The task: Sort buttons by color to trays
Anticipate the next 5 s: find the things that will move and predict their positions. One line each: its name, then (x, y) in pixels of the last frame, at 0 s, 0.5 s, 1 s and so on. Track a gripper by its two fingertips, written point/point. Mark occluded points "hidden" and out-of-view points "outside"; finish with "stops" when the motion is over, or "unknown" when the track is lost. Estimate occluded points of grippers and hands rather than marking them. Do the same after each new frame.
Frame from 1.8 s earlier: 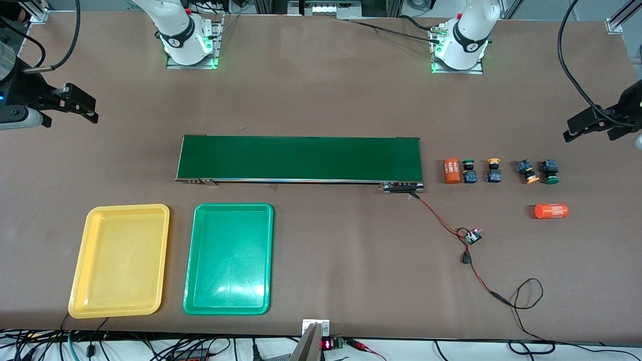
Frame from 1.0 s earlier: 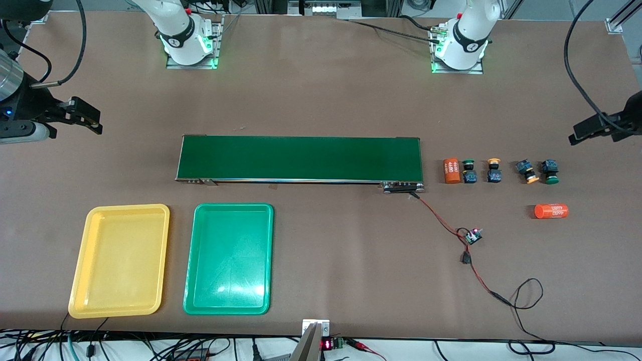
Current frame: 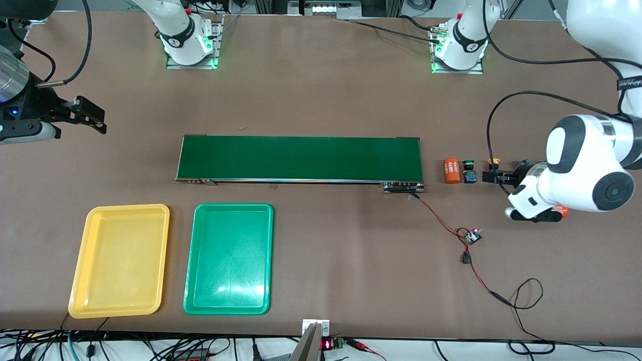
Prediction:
orange cylinder: (451, 170) (451, 170) (451, 170) (451, 170) (451, 170) (451, 170) (450, 170) (451, 172) (459, 176) (431, 162) (420, 157)
robot's left gripper: (485, 175)/(515, 176) (471, 177)/(499, 179) (455, 172)/(481, 174) (445, 174)/(471, 177) (439, 169)/(464, 173) (436, 169)/(461, 172) (437, 168)/(458, 171) (442, 169)/(455, 171) (453, 172)/(466, 178) (427, 153)/(438, 164) (425, 152)/(429, 166)

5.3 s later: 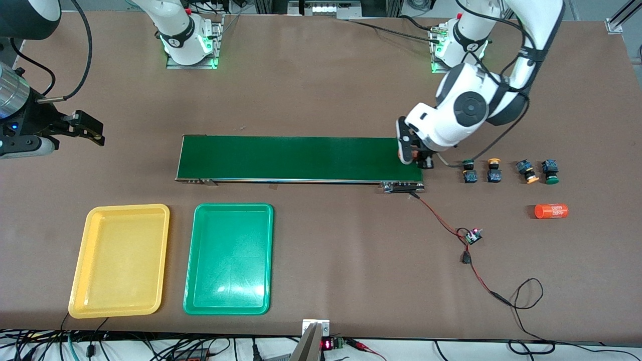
orange cylinder: (415, 154) (407, 155) (404, 155) (399, 154) (393, 153) (389, 153) (385, 154) (381, 154) (376, 154) (372, 154) (369, 154)
robot's left gripper: (412, 147)/(414, 161) (404, 147)/(405, 161) (404, 148)/(404, 162) (400, 144)/(401, 162) (406, 141)/(408, 167) (467, 163)/(480, 189) (476, 165)/(496, 187) (469, 166)/(494, 178) (465, 173)/(489, 179) (460, 175)/(483, 178) (458, 174)/(477, 177)
robot's right gripper: (60, 146)/(101, 143) (58, 146)/(100, 143) (58, 146)/(100, 143) (59, 146)/(101, 143) (59, 146)/(101, 143) (68, 145)/(110, 143) (73, 144)/(115, 143) (63, 145)/(107, 144) stops

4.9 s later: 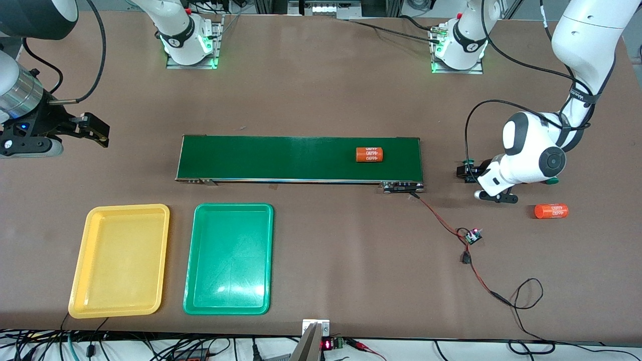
orange cylinder: (369, 154) (365, 154) (361, 154) (356, 154) (352, 154) (348, 154) (343, 154) (339, 154) (335, 154) (331, 154) (326, 154)
green push button: (469, 171) (469, 171) (461, 163) (437, 156) (419, 157) (411, 162) (406, 164) (401, 164) (397, 164) (393, 164) (389, 164)
robot's left gripper: (457, 174)/(479, 177) (462, 176)/(473, 178) (458, 171)/(470, 173) (427, 162)/(439, 164) (408, 166)/(420, 168) (401, 171)/(413, 173) (396, 171)/(417, 174) (449, 184)/(476, 182) (496, 183)/(522, 179) (528, 188)/(555, 197) (546, 188)/(566, 210)
robot's right gripper: (62, 145)/(105, 144) (61, 145)/(105, 144) (61, 144)/(105, 144) (61, 144)/(104, 144) (55, 144)/(99, 142) (57, 146)/(100, 142) (60, 147)/(103, 142) (63, 149)/(106, 144) (68, 150)/(110, 144) (67, 151)/(109, 147) (77, 152)/(117, 148)

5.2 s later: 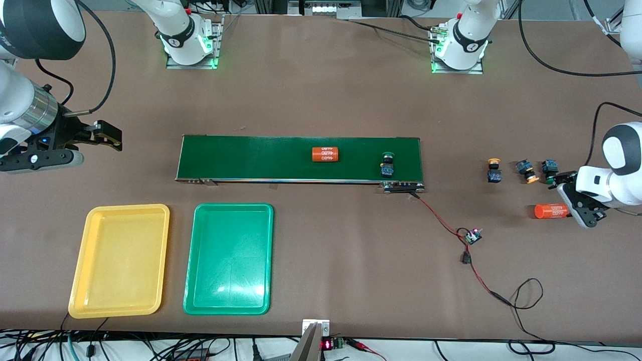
orange cylinder: (325, 154) (321, 154) (317, 154) (312, 153) (308, 153) (303, 153) (299, 153) (294, 153) (290, 153) (285, 153) (281, 153)
green push button: (387, 164) (383, 164) (379, 164) (374, 164) (370, 164) (366, 164) (361, 164) (357, 164) (352, 164) (347, 164) (343, 164)
orange cylinder: (551, 211) (551, 211) (551, 211) (552, 212) (553, 213) (546, 205) (534, 194) (497, 183) (456, 170) (424, 160) (411, 159)
robot's left gripper: (551, 189)/(568, 214) (555, 199)/(561, 226) (553, 201)/(559, 227) (551, 202)/(557, 227) (550, 209)/(553, 223) (556, 195)/(559, 209) (532, 186)/(537, 200) (498, 177)/(499, 192) (456, 166)/(453, 181) (425, 153)/(422, 168) (413, 157)/(410, 171)
robot's right gripper: (79, 152)/(119, 148) (79, 152)/(119, 148) (87, 154)/(125, 150) (90, 159)/(128, 154) (91, 162)/(129, 157) (94, 169)/(132, 164) (99, 170)/(136, 165) (99, 170)/(136, 165) (100, 170)/(137, 165) (104, 157)/(139, 152) (123, 133)/(157, 127)

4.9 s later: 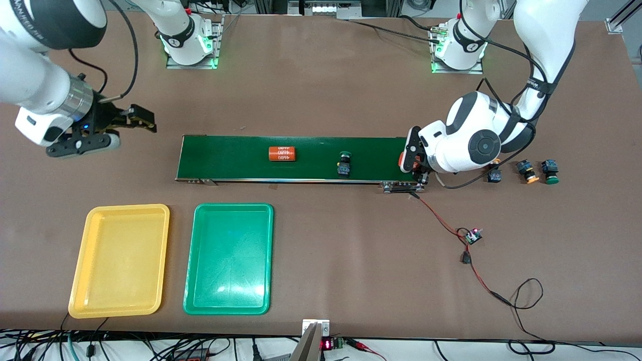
orange cylinder: (282, 153) (277, 153) (273, 153) (268, 153) (265, 153) (261, 153) (257, 153) (254, 153) (250, 153) (246, 153) (242, 153)
green push button: (344, 164) (339, 164) (335, 164) (331, 164) (327, 164) (323, 164) (319, 164) (315, 163) (311, 163) (307, 163) (303, 163)
orange cylinder: (412, 159) (407, 158) (403, 156) (398, 154) (393, 155) (389, 157) (386, 157) (382, 157) (378, 157) (374, 157) (370, 156)
robot's left gripper: (415, 157)/(411, 171) (409, 152)/(406, 166) (403, 153)/(400, 167) (418, 142)/(413, 169) (488, 163)/(495, 192) (521, 168)/(534, 193) (533, 161)/(553, 175) (527, 161)/(550, 164) (527, 167)/(550, 166) (521, 174)/(544, 173) (517, 173)/(533, 173)
robot's right gripper: (119, 136)/(153, 130) (143, 112)/(176, 107) (168, 107)/(200, 103) (172, 109)/(204, 107) (181, 109)/(211, 106) (189, 118)/(219, 115) (210, 130)/(239, 126) (226, 134)/(254, 132) (243, 134)/(271, 133) stops

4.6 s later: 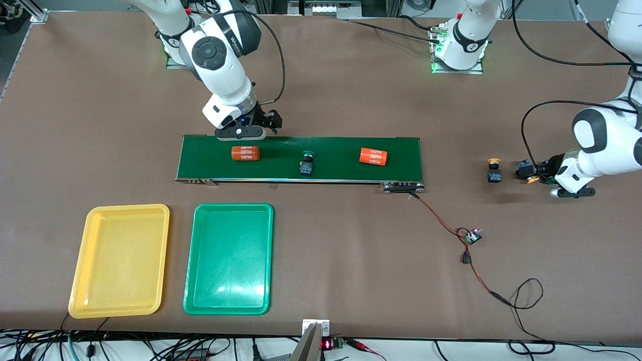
orange cylinder: (245, 153) (241, 153) (237, 153) (233, 153) (230, 153) (226, 153) (222, 152) (219, 152) (216, 152) (212, 152) (210, 152)
green push button: (306, 163) (302, 163) (298, 163) (294, 163) (291, 163) (287, 163) (283, 163) (280, 163) (276, 163) (268, 169) (252, 187)
orange cylinder: (373, 156) (369, 156) (365, 156) (361, 156) (357, 156) (353, 156) (350, 156) (346, 156) (343, 156) (340, 156) (337, 156)
yellow push button: (528, 171) (529, 168) (530, 164) (514, 161) (474, 159) (435, 156) (415, 159) (412, 163) (413, 164) (410, 164) (407, 163)
robot's left gripper: (518, 174)/(540, 173) (519, 173)/(530, 173) (523, 168)/(531, 169) (515, 162)/(524, 164) (467, 160)/(477, 163) (426, 152)/(435, 155) (406, 159)/(415, 162) (409, 162)/(418, 164) (405, 163)/(422, 167) (430, 170)/(457, 173) (478, 178)/(505, 178)
robot's right gripper: (246, 133)/(274, 132) (245, 132)/(273, 132) (256, 134)/(284, 136) (258, 139)/(286, 142) (262, 148)/(289, 150) (266, 157)/(293, 159) (266, 159)/(292, 160) (264, 163)/(286, 164) (270, 165)/(282, 166) (265, 170)/(277, 170) (240, 192)/(253, 188)

